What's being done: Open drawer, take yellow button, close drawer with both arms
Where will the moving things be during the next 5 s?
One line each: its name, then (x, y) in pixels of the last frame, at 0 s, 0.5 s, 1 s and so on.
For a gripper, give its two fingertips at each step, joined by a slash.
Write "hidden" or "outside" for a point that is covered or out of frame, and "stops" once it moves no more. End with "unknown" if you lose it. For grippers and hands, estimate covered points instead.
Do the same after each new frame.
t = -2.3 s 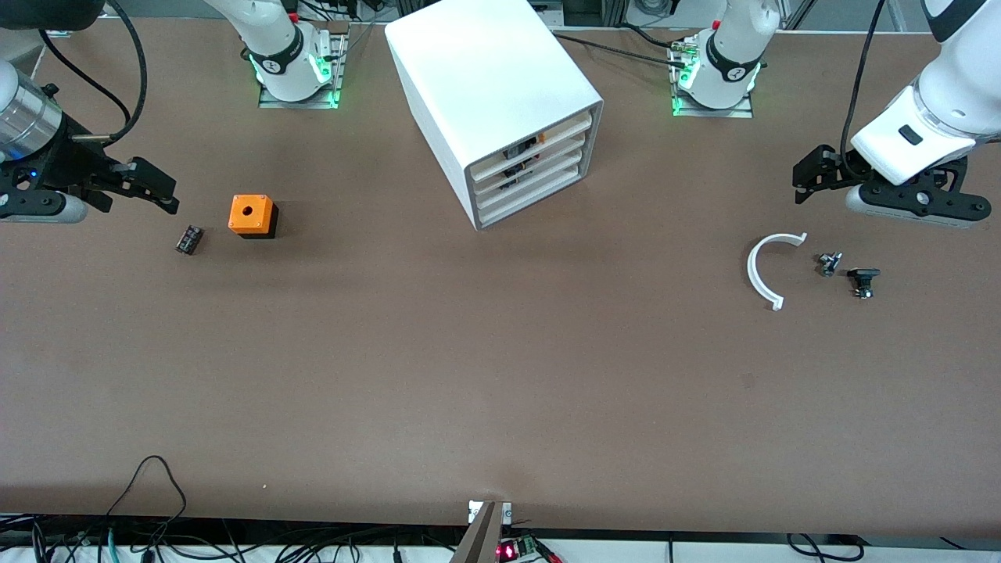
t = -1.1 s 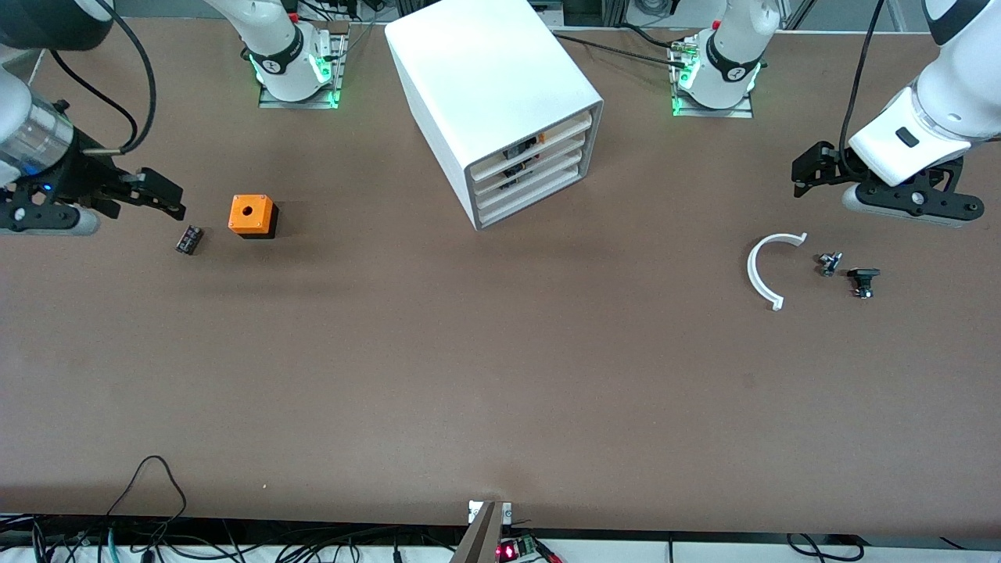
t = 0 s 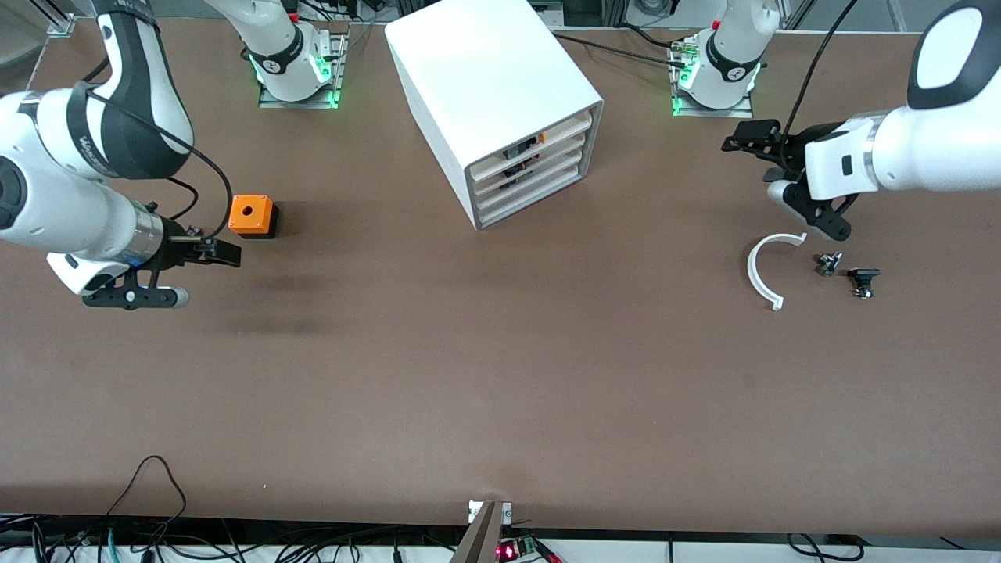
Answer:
white drawer: (508, 103) (508, 103) (508, 103) (508, 103) (508, 103) (508, 103) (508, 103) (514, 112) (530, 137) (546, 163) (546, 164)
yellow push button: (524, 144) (524, 144) (524, 144) (524, 144) (524, 144) (524, 144) (524, 144) (530, 152) (548, 176) (566, 200) (568, 202)
robot's left gripper: (726, 146)/(764, 174) (669, 151)/(686, 182) (631, 152)/(633, 182) (588, 140)/(585, 162) (574, 137)/(571, 151) (570, 134)/(568, 147) (551, 130)/(551, 137) (552, 133)/(551, 136) (588, 177)/(589, 179) (604, 192)/(606, 202) (660, 198)/(672, 222)
robot's right gripper: (183, 260)/(234, 261) (225, 271)/(272, 277) (250, 268)/(294, 283) (270, 273)/(309, 297) (290, 277)/(328, 306) (313, 285)/(349, 319) (350, 279)/(383, 317) (387, 272)/(414, 313) (440, 252)/(464, 296) (500, 210)/(525, 252) (536, 190)/(560, 230)

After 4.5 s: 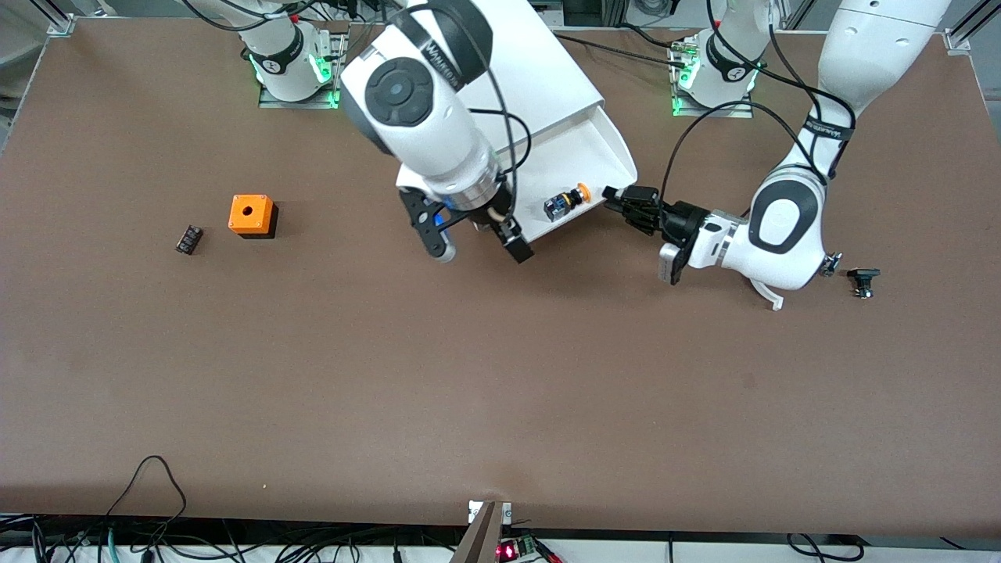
white drawer: (546, 163) (546, 164) (547, 165) (548, 166) (551, 169) (551, 169) (551, 169) (551, 169) (533, 144) (513, 111) (511, 108)
yellow push button: (566, 200) (568, 202) (570, 205) (572, 205) (560, 206) (482, 237) (358, 282) (282, 309) (253, 322) stops
robot's left gripper: (604, 192)/(606, 202) (660, 198)/(672, 222) (724, 204)/(759, 220) (773, 210)/(829, 224) (792, 218)/(853, 225) (714, 262)/(767, 251) (617, 261)/(659, 240) (576, 246)/(615, 224) (546, 218)/(585, 197) (528, 192)/(567, 172) (523, 184)/(562, 165)
robot's right gripper: (500, 210)/(525, 252) (536, 190)/(560, 230) (547, 198)/(569, 234) (556, 209)/(564, 223) (551, 200)/(560, 213) (461, 249)/(475, 261) (340, 298)/(357, 303) (261, 325)/(278, 326) (239, 334)/(255, 334) (236, 332)/(251, 332) (219, 333)/(255, 334)

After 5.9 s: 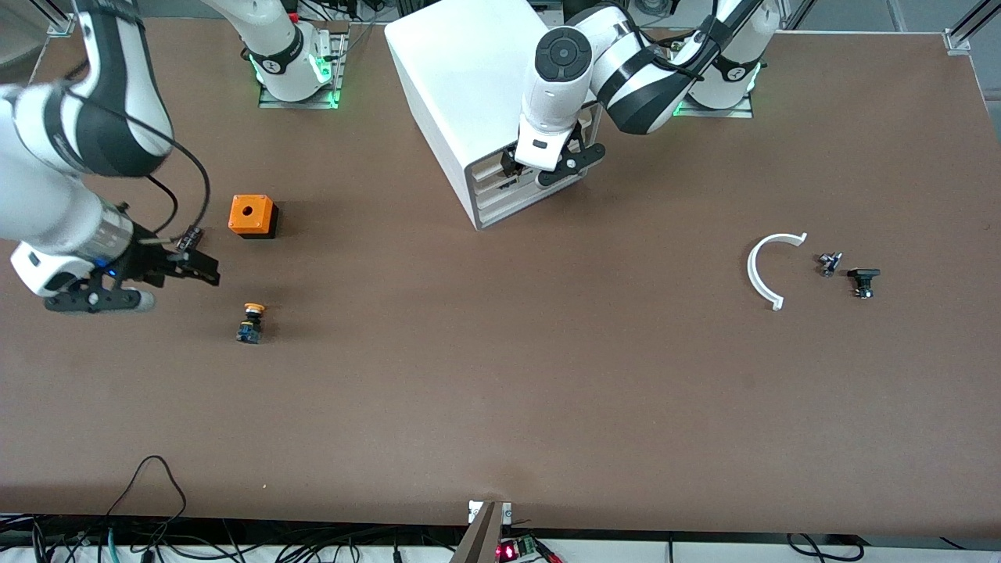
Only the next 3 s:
robot's left gripper: (518, 170)/(556, 150) (524, 164)/(564, 145) (523, 165)/(563, 146) (530, 182)/(571, 161) (617, 210)/(668, 199) (742, 232)/(800, 237) (808, 220)/(870, 231)
robot's right gripper: (163, 283)/(214, 282) (116, 231)/(174, 234) (115, 222)/(176, 223) (98, 209)/(160, 208) (87, 208)/(152, 207) stops

